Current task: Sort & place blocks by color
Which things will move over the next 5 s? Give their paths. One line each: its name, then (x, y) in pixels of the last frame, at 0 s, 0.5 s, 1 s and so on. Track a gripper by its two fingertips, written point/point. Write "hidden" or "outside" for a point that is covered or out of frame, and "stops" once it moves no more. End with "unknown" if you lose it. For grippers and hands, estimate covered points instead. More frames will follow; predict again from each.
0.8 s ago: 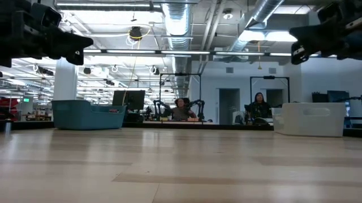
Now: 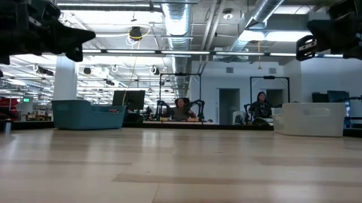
robot's left gripper: (96, 35)/(95, 35) (96, 49)/(96, 49) (99, 52)/(98, 52) stops
robot's right gripper: (312, 23)/(312, 23) (319, 29)/(319, 29) (318, 32)/(317, 32) stops

